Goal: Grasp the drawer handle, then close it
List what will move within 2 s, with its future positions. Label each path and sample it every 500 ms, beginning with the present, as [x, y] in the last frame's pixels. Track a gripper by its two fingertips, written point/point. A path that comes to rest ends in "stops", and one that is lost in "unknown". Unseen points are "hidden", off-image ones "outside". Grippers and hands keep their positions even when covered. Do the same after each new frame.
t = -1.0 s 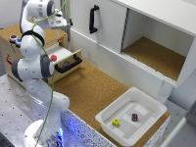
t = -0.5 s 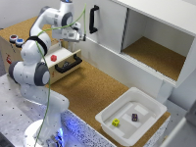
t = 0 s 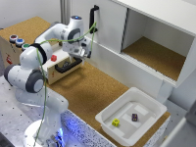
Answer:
gripper: [83, 59]/[73, 57] [84, 68]/[75, 63] [84, 71]/[77, 64] [84, 70]/[77, 64] [81, 67]/[78, 65]

